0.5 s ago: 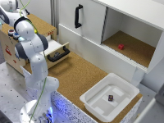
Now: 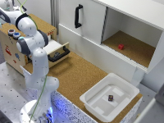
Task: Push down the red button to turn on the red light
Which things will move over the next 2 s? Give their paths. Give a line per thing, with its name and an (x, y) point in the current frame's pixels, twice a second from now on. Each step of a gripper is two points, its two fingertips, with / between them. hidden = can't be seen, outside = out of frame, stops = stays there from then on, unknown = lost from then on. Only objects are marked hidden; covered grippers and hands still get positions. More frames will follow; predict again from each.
gripper: (10, 20)/(2, 24) (7, 21)/(2, 24) (5, 24)/(4, 24) (7, 25)/(7, 25) (10, 25)/(10, 25)

